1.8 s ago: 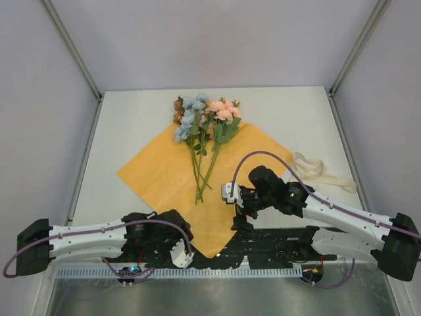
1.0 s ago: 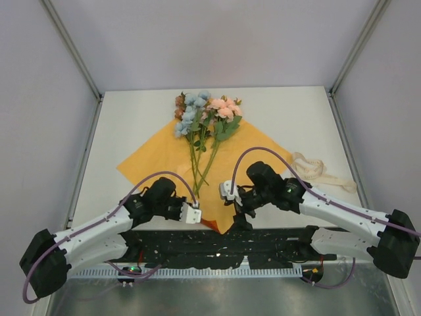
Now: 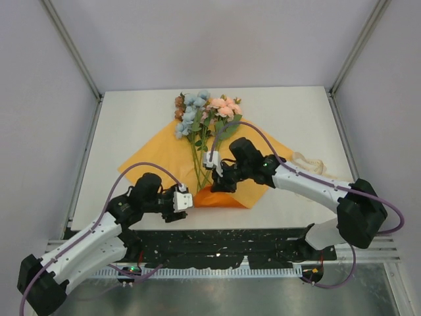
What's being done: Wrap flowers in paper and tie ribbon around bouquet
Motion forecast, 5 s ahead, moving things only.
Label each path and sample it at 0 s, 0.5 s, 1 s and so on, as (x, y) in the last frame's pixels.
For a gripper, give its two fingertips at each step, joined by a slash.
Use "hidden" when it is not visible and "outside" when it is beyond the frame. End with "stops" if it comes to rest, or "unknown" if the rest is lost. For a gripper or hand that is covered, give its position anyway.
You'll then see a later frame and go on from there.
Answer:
robot's left gripper: (186, 197)/(188, 214) (160, 175)/(175, 182) (172, 190)/(183, 187) (165, 192)/(173, 189) (160, 184)/(164, 197) (167, 200)/(167, 206) (160, 206)/(160, 206) (163, 191)/(161, 208) (171, 191)/(168, 206) (164, 200)/(164, 200) (163, 175)/(166, 193)
robot's right gripper: (211, 191)/(211, 190) (205, 173)/(205, 172) (208, 169)/(208, 169) (211, 167)/(211, 166) (214, 164)/(214, 164) (215, 163)/(215, 163) (217, 163)/(217, 162) (219, 165)/(219, 164) (221, 165)/(221, 164) (224, 164)/(224, 164) (216, 164)/(216, 164)

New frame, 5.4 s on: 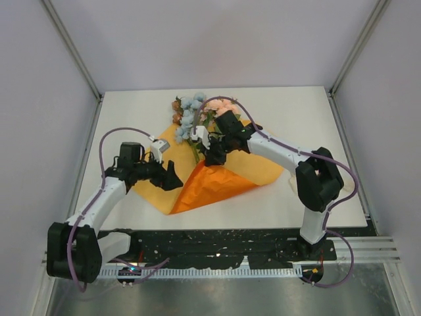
robot's left gripper: (171, 176)/(183, 183) (181, 180)/(190, 180) (186, 184)/(195, 183) (190, 184)/(190, 184) (189, 181)/(189, 181) (187, 178)/(187, 178) (187, 178)/(187, 178) (185, 179)/(186, 178) (177, 177)/(186, 175) (192, 192)/(203, 184) (174, 198)/(187, 188)
robot's right gripper: (206, 164)/(206, 164) (212, 164)/(212, 164) (216, 167)/(216, 167) (216, 169)/(224, 159) (239, 189)/(247, 187) (241, 185)/(250, 184) (221, 189)/(225, 186) (224, 197)/(230, 199) (223, 195)/(229, 199) stops

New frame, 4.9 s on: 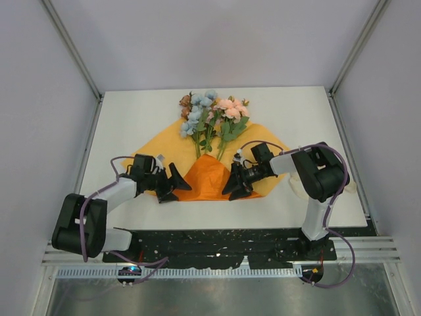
robot's left gripper: (177, 198)/(190, 188) (157, 197)/(171, 188) (212, 191)/(215, 190) (211, 196)/(212, 195) (210, 195)/(211, 195) (209, 194)/(210, 194) (209, 194)/(209, 193) (221, 189)/(222, 189) (223, 193)/(224, 193) stops
robot's right gripper: (223, 193)/(230, 199) (224, 193)/(230, 198) (224, 193)/(230, 198) (228, 191)/(234, 197) (244, 191)/(252, 198) (238, 195)/(249, 198) (226, 194)/(232, 196) (229, 196)/(234, 198) (248, 186)/(256, 192) (285, 164)/(299, 171) (275, 151)/(286, 159)

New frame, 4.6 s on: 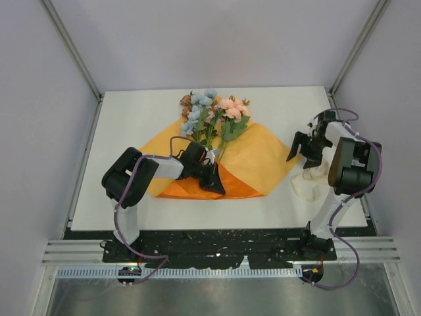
orange wrapping paper: (211, 159) (210, 158) (204, 158) (199, 157) (194, 157) (194, 157) (195, 157) (193, 157) (188, 158) (186, 158) (184, 157)
bunch of blue and pink flowers: (212, 130) (212, 130) (212, 130) (211, 130) (211, 130) (211, 130) (211, 130) (211, 130) (208, 130) (204, 129) (202, 129)
robot's left gripper: (224, 192)/(224, 192) (224, 192)/(224, 192) (224, 192)/(224, 192) (224, 192)/(224, 192) (224, 192)/(224, 192) (221, 180)/(226, 179) (179, 175)/(190, 170) (187, 180)/(188, 180) (189, 178)/(189, 178) (190, 178)/(190, 178) (187, 177)/(191, 174)
robot's right gripper: (288, 161)/(303, 168) (269, 149)/(278, 158) (265, 165)/(273, 180) (266, 154)/(266, 154) (234, 139)/(234, 139) (232, 142)/(232, 142) (232, 144)/(232, 144) (223, 143)/(223, 143) (197, 143)/(197, 143) (184, 151)/(184, 151) (183, 156)/(183, 156)

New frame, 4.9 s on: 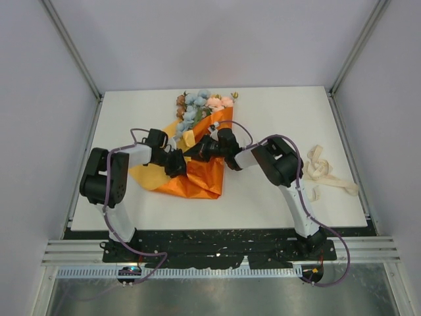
orange wrapping paper: (184, 157) (183, 157) (182, 157) (179, 157) (177, 157) (176, 157) (176, 157) (178, 158) (188, 163) (194, 165) (196, 162)
bunch of blue and pink flowers: (202, 129) (201, 129) (200, 130) (198, 129) (197, 129) (194, 128) (191, 129) (192, 129) (198, 131) (206, 132) (215, 132)
robot's left gripper: (188, 177)/(192, 175) (171, 175)/(178, 170) (172, 171)/(179, 166) (164, 147)/(173, 139) (161, 142)/(170, 135) (162, 141)/(162, 141) (161, 145)/(161, 145) (151, 147)/(161, 142) (124, 165)/(135, 157) (176, 158)/(187, 152) (194, 139)/(202, 134)
robot's right gripper: (183, 156)/(183, 156) (183, 157)/(183, 157) (180, 159)/(180, 159) (174, 153)/(180, 159) (174, 153)/(180, 159) (180, 149)/(187, 154) (186, 146)/(189, 146) (183, 163)/(185, 163) (194, 164)/(196, 164) (204, 171)/(206, 172) (201, 171)/(203, 172)

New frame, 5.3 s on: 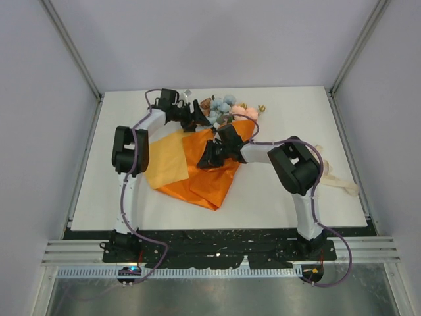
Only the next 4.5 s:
orange wrapping paper: (197, 161) (202, 163) (214, 170) (216, 172) (214, 169) (210, 167) (205, 167) (202, 163) (199, 159) (196, 156)
bunch of blue and pink flowers: (220, 132) (224, 131) (229, 134) (230, 135) (223, 133) (217, 131) (215, 131) (213, 129) (211, 128) (209, 126)
robot's left gripper: (201, 129)/(210, 123) (180, 141)/(189, 133) (198, 148)/(208, 141) (204, 154)/(213, 147) (205, 158)/(205, 157) (196, 150)/(197, 150) (188, 148)/(192, 146) (185, 137)/(189, 135) (204, 176)/(204, 176) (202, 177)/(202, 177)
robot's right gripper: (198, 166)/(201, 167) (211, 167)/(213, 167) (225, 173)/(226, 172) (227, 175)/(228, 174) (225, 174)/(228, 173) (234, 180)/(238, 180) (231, 188)/(233, 192) (212, 183)/(214, 186) (207, 179)/(211, 184) (216, 186)/(222, 193)

